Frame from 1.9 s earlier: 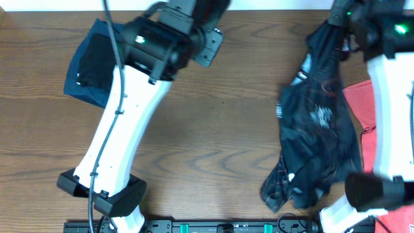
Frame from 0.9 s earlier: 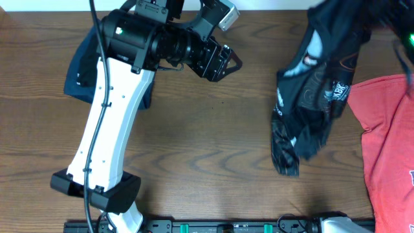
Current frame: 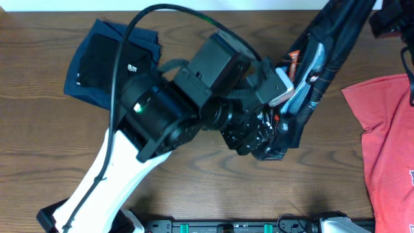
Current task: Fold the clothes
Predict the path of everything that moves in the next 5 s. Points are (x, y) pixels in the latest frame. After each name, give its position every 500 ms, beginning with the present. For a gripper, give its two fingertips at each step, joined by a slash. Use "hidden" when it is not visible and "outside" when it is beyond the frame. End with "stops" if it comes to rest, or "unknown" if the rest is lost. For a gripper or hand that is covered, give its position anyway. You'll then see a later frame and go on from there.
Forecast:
black patterned jersey: (303, 84) (318, 71) (327, 72) (330, 72) (314, 74) (281, 98) (252, 113) (236, 97) (241, 98) stops
robot's left gripper: (253, 101)/(273, 131) (272, 91)/(294, 118) (263, 79)/(287, 103) (294, 105)/(295, 106) (237, 90)/(237, 90) (150, 72)/(152, 72) (126, 50)/(128, 51) outside (126, 2)/(166, 12) (79, 37)/(130, 42) (69, 81)/(120, 79)
robot's right gripper: outside outside outside outside outside (376, 20)/(376, 20) (384, 47)/(384, 47) outside (316, 11)/(340, 17) (294, 78)/(315, 81) (296, 104)/(326, 103)

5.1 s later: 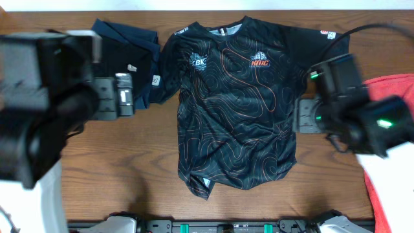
black patterned jersey: (242, 98) (242, 98) (242, 98) (243, 96) (245, 92) (249, 92) stops
robot's left gripper: (82, 88)/(130, 86) (135, 137)/(169, 133) (166, 164)/(194, 161) (182, 165)/(206, 168) (181, 167)/(206, 170) (204, 165)/(229, 175) (214, 167)/(236, 171) (226, 169)/(227, 169) (188, 141)/(188, 141) (181, 127)/(182, 128) (155, 127)/(156, 127)
robot's right gripper: (294, 114)/(320, 114) (272, 159)/(285, 160) (267, 174)/(277, 176) (276, 174)/(276, 174) (310, 133)/(310, 133) (331, 132)/(331, 132) (330, 132)/(330, 132) (329, 132)/(329, 132) (333, 129)/(333, 129) (327, 126)/(329, 127) (306, 125)/(306, 125)

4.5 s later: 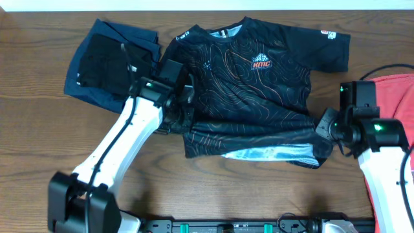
black patterned jersey: (248, 89) (248, 89) (248, 89) (248, 90) (246, 90) (243, 91) (241, 94) (241, 95) (241, 95) (241, 96) (243, 92)
robot's left gripper: (181, 127)/(182, 128) (155, 127)/(156, 127) (181, 154)/(197, 155) (186, 161)/(200, 162) (190, 169)/(190, 169) (150, 141)/(151, 141) (145, 138)/(146, 138) (145, 138)/(146, 138) (145, 138)/(146, 138) (145, 138)/(146, 138) (141, 147)/(142, 147)
robot's right gripper: (327, 126)/(329, 127) (306, 125)/(306, 125) (291, 111)/(296, 112) (291, 111)/(296, 113) (291, 113)/(296, 114) (302, 126)/(311, 129) (277, 144)/(285, 146) (275, 157)/(281, 159) (276, 151)/(285, 155) (285, 161)/(285, 161) (331, 154)/(331, 154)

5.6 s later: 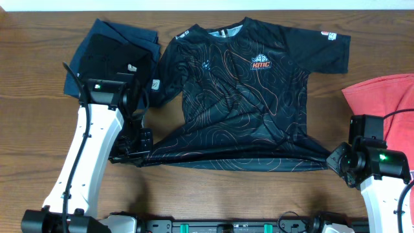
black patterned jersey: (243, 96) (243, 103) (242, 108) (241, 109) (244, 111) (272, 120) (279, 123) (277, 123) (259, 126) (258, 125) (259, 118)
robot's left gripper: (137, 163)/(138, 163) (143, 167)/(144, 167) (138, 168)/(157, 164) (158, 123)/(172, 122) (168, 124)/(182, 123) (166, 121)/(186, 121) (180, 96)/(195, 97) (177, 105)/(178, 106) (142, 152)/(142, 152) (146, 126)/(150, 125) (178, 91)/(189, 91)
robot's right gripper: (342, 166)/(342, 166) (351, 167)/(353, 169) (343, 153)/(354, 164) (313, 138)/(316, 140) (305, 142)/(305, 142) (354, 146)/(354, 146) (344, 109)/(349, 115) (310, 106)/(318, 110) (297, 119)/(304, 123) (307, 132)/(307, 132) (322, 107)/(326, 111)

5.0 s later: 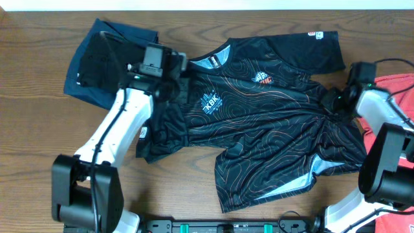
robot's left gripper: (181, 89)/(192, 90) (181, 109)/(183, 109) (144, 152)/(145, 152) (143, 155)/(144, 155) (160, 133)/(161, 133) (179, 114)/(180, 114) (178, 118)/(180, 118) (178, 118)/(180, 118) (178, 119)/(180, 119) (177, 120)/(180, 120) (171, 129)/(171, 129)
robot's right gripper: (323, 107)/(327, 111) (338, 99)/(345, 103) (335, 106)/(342, 111) (323, 127)/(331, 133) (333, 151)/(333, 151) (321, 168)/(321, 168) (363, 177)/(363, 177) (347, 152)/(349, 155) (301, 161)/(301, 161) (368, 162)/(368, 162) (352, 138)/(352, 138)

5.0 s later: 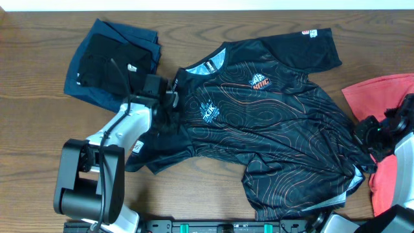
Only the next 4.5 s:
black patterned jersey: (261, 124) (251, 128) (230, 135) (230, 133) (230, 133) (228, 130) (224, 125) (221, 120) stops
folded navy garment: (113, 67) (113, 67) (113, 67) (113, 67) (113, 67) (111, 67) (107, 68) (102, 68) stops
folded black garment: (115, 65) (115, 65) (115, 65) (115, 65) (115, 65) (112, 66) (108, 66) (104, 67) stops
robot's left gripper: (171, 129)/(171, 129) (144, 157)/(144, 156) (127, 159)/(129, 157) (147, 140)/(157, 136) (176, 113)/(187, 114) (197, 81)/(198, 81) (184, 65)/(184, 65) (148, 65)/(150, 65) (137, 32)/(151, 31) (133, 61)/(149, 61)
robot's right gripper: (352, 138)/(352, 138) (346, 132)/(346, 132) (329, 137)/(329, 137) (329, 112)/(329, 112) (325, 92)/(326, 93) (331, 109)/(331, 110) (322, 120)/(323, 121) (314, 123)/(323, 128) (305, 116)/(314, 121) (331, 114)/(331, 114)

